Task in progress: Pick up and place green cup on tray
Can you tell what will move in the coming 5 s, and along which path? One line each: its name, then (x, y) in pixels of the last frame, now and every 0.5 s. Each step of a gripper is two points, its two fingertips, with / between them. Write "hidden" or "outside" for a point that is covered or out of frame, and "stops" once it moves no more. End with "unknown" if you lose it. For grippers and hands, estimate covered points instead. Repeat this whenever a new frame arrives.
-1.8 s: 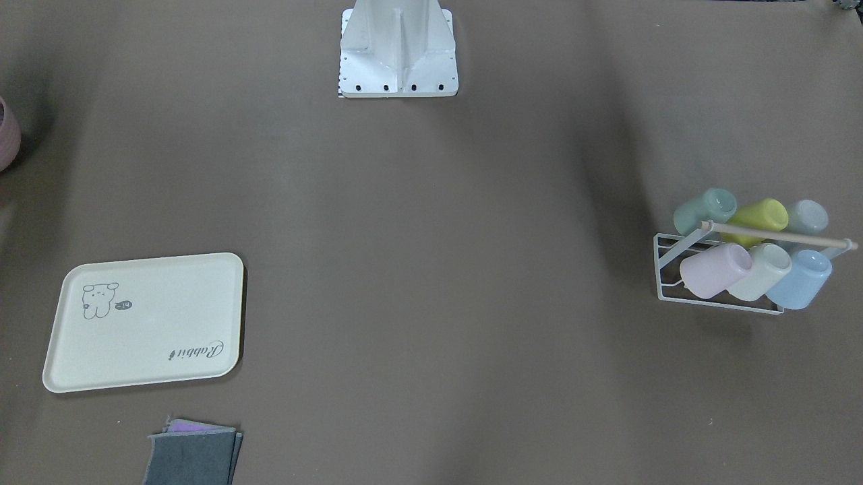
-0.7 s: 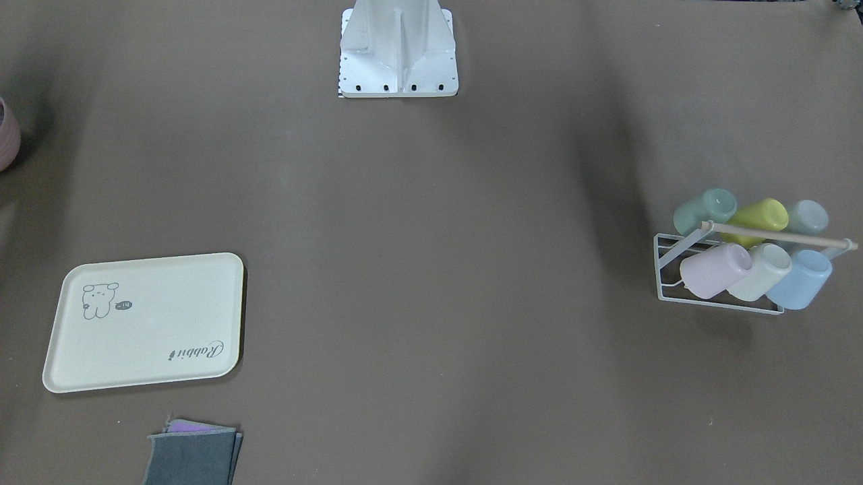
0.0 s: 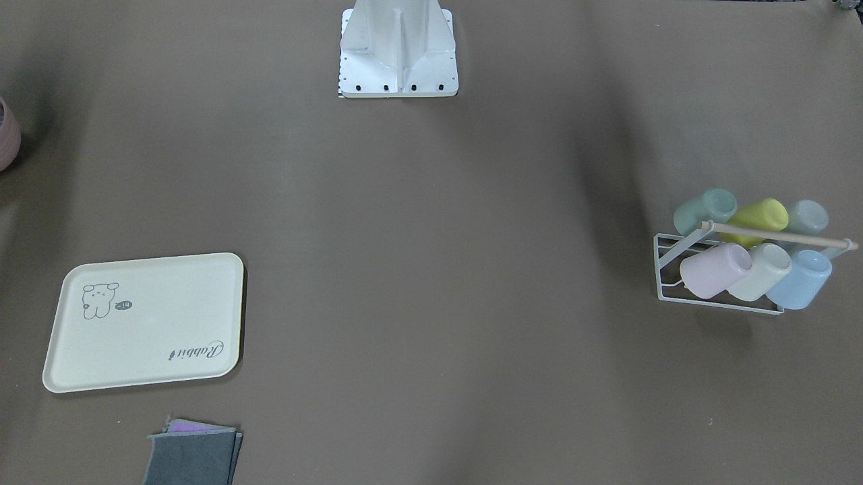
robot's left gripper: outside outside/(848, 153) outside/(816, 147) outside/(808, 140) (831, 174)/(806, 147) (760, 196)/(765, 165) (700, 205)/(722, 174) (681, 203)/(710, 173) (684, 211)/(713, 183) (691, 214)/(719, 186) (690, 219)/(720, 191)
robot's right gripper: outside outside outside outside outside outside outside outside (27, 266)/outside (52, 303)/(1, 314) (59, 316)/(12, 326)

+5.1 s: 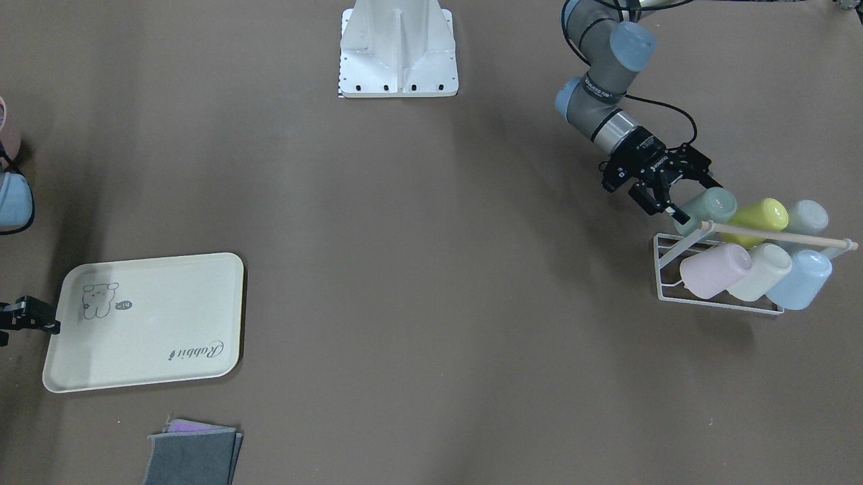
green cup: (705, 212) (705, 215) (706, 218) (708, 220) (710, 222) (715, 228) (719, 236) (712, 232) stops
white rabbit tray: (147, 322) (147, 322) (149, 317) (149, 311) (148, 308) (147, 314) (152, 330) (172, 344) (227, 345) (288, 334) (349, 323)
robot's left gripper: (688, 220)/(719, 193) (688, 223)/(720, 196) (689, 227)/(720, 202) (687, 229)/(719, 205) (686, 229)/(718, 206) (691, 230)/(719, 209) (705, 221)/(712, 216) (703, 216)/(712, 210) (677, 219)/(712, 195) (679, 223)/(714, 197) (685, 228)/(721, 203)
robot's right gripper: (62, 318)/(17, 327) (78, 317)/(35, 326) (75, 320)/(58, 324) (72, 320)/(69, 321) (72, 318)/(69, 319) (60, 320)/(57, 321) (47, 329)/(45, 329) (53, 343)/(50, 344) (106, 351)/(103, 351) (179, 338)/(177, 338) (232, 332)/(230, 332)

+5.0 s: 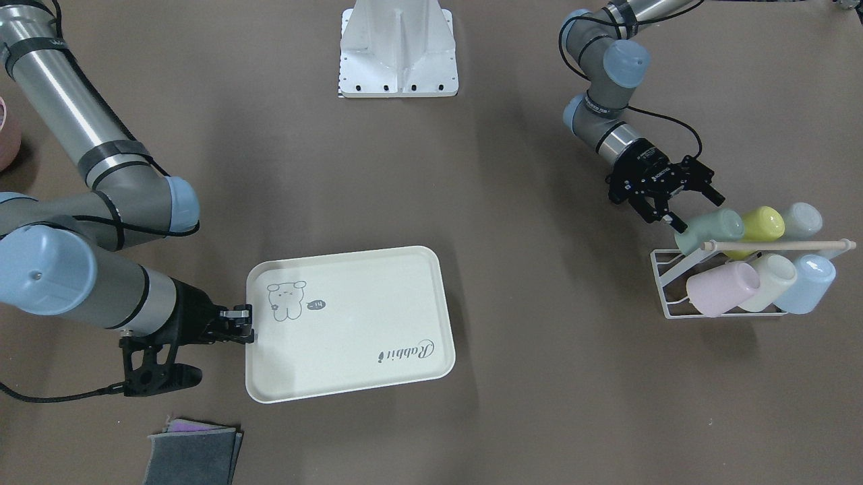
green cup: (709, 232) (709, 232) (709, 232) (708, 231) (706, 230) (710, 218) (722, 193) (735, 166) (716, 142) (633, 145) (557, 150)
white rabbit tray: (349, 323) (372, 307) (394, 291) (406, 282) stops
robot's left gripper: (686, 228)/(721, 203) (695, 233)/(730, 209) (702, 239)/(737, 215) (704, 243)/(739, 220) (713, 244)/(740, 227) (717, 229)/(744, 212) (735, 202)/(762, 183) (753, 171)/(778, 152) (753, 137)/(749, 131) (662, 150)/(631, 157) (574, 165)/(538, 166)
robot's right gripper: (233, 332)/(231, 332) (292, 310)/(289, 310) (317, 289)/(315, 289) (319, 284)/(317, 284) (320, 282)/(318, 283) (320, 281)/(318, 281) (326, 280)/(311, 282) (327, 285)/(284, 288) (283, 309)/(239, 312) (230, 328)/(182, 335) (100, 333)/(38, 346)

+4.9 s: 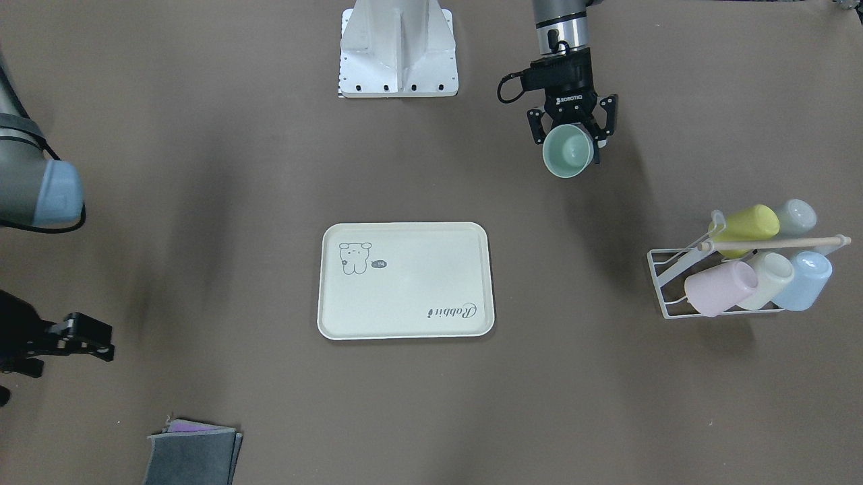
green cup: (569, 150) (525, 150) (474, 191) (430, 235) (419, 268) (419, 275) (413, 267) (406, 260) (400, 252) stops
robot's left gripper: (596, 162)/(561, 166) (511, 180)/(476, 174) (461, 214)/(428, 204) (443, 257)/(409, 250) (433, 285)/(398, 281) (433, 289)/(399, 287) (423, 280)/(390, 277) (422, 274)/(384, 270) (422, 266)/(375, 261) (423, 246)/(376, 237) (438, 218)/(392, 203)
robot's right gripper: (134, 344)/(76, 356) (71, 253)/(1, 263) (3, 181)/outside outside outside stops

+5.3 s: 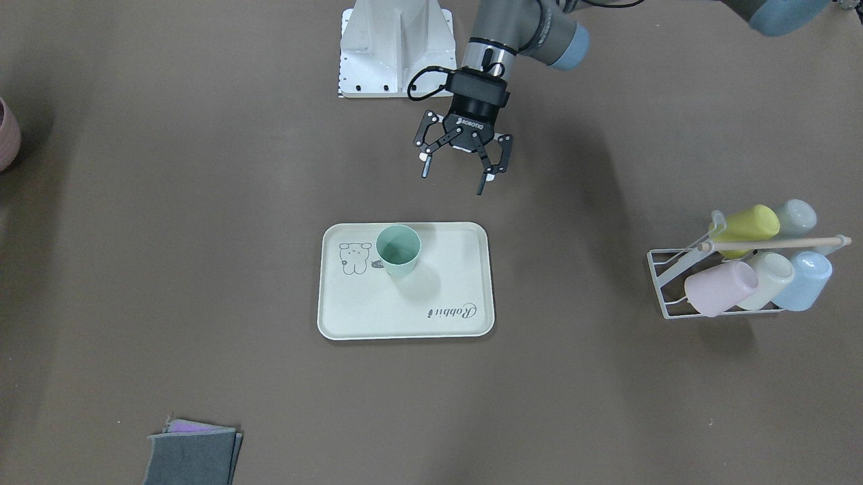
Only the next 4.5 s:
robot's left gripper: (474, 193)/(425, 177) (595, 193)/(539, 180) (788, 180)/(725, 177) outside/(858, 153) outside outside outside outside stops

